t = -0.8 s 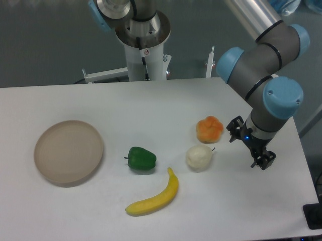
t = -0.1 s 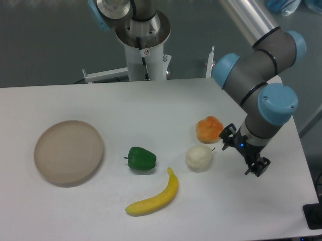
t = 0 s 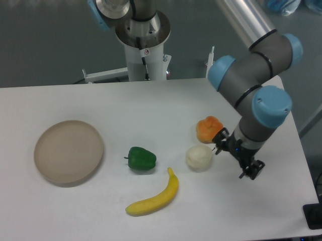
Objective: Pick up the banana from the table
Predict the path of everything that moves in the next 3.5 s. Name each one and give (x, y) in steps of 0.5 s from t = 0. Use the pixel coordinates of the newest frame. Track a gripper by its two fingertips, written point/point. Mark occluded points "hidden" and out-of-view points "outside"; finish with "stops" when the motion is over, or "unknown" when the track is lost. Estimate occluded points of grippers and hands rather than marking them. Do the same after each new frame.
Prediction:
yellow banana: (158, 200) (158, 200) (158, 200) (158, 201) (167, 198) (192, 181) (218, 160) (235, 148)
gripper: (243, 175)/(220, 154) (191, 191)/(168, 172) (180, 204)/(159, 186) (170, 203)/(161, 195) (173, 199)/(171, 197) (200, 178)/(197, 176) (228, 156)/(225, 153) (247, 149)/(244, 147)

